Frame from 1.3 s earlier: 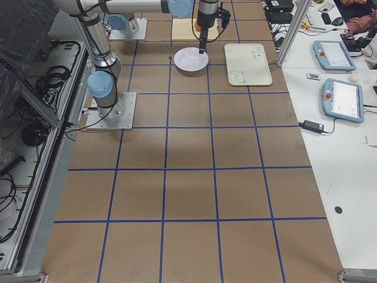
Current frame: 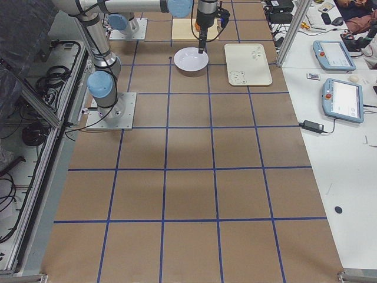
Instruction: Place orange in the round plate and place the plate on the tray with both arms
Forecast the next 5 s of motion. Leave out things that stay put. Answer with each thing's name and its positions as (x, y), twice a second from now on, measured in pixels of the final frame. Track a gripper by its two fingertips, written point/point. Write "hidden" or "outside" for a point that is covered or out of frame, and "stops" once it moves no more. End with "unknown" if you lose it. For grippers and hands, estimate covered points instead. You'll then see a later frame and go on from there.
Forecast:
orange: (200, 26) (200, 26) (200, 26) (200, 26) (200, 26) (200, 26) (200, 26) (200, 26) (200, 26) hidden (190, 44)
robot's left gripper: outside outside outside outside outside (212, 2)/(212, 10) (213, 14)/(212, 22) (203, 20)/(201, 28) (200, 23)/(199, 30) (201, 23)/(200, 28) (194, 37)/(195, 42)

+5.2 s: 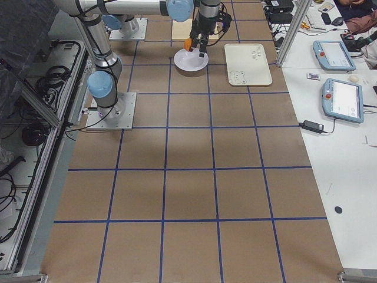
orange: (190, 44) (188, 50) (186, 56) (186, 60) hidden hidden hidden hidden hidden hidden hidden
robot's left gripper: (190, 44)/(191, 50) (187, 55)/(188, 61) (194, 47)/(197, 54) (205, 13)/(208, 20) outside outside outside stops
robot's right gripper: (204, 44)/(201, 56) (204, 53)/(202, 66) (206, 61)/(205, 75) (207, 63)/(206, 78) (206, 61)/(206, 76) (202, 60)/(205, 74) (198, 60)/(201, 73) (197, 61)/(200, 74) (197, 61)/(199, 74) (197, 61)/(198, 72) (197, 64)/(198, 69)

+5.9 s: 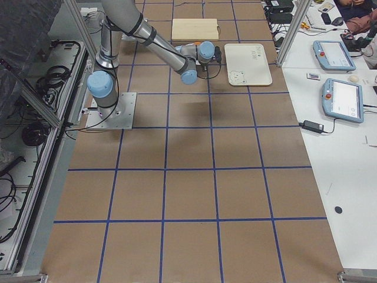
orange: (199, 47) (213, 40) (232, 42) (251, 49) (250, 53) (246, 54) (247, 54) stops
white round plate: (194, 55) (209, 48) (228, 47) (247, 52) (247, 57) (246, 60) stops
robot's right gripper: (202, 63)/(202, 64) (214, 56)/(214, 57) (237, 55)/(237, 56) (250, 63)/(250, 64) (250, 68)/(250, 69) (250, 65)/(249, 73) (253, 63)/(253, 77) (245, 61)/(245, 74) (228, 51)/(227, 64) (215, 46)/(214, 58) (208, 43)/(207, 55)

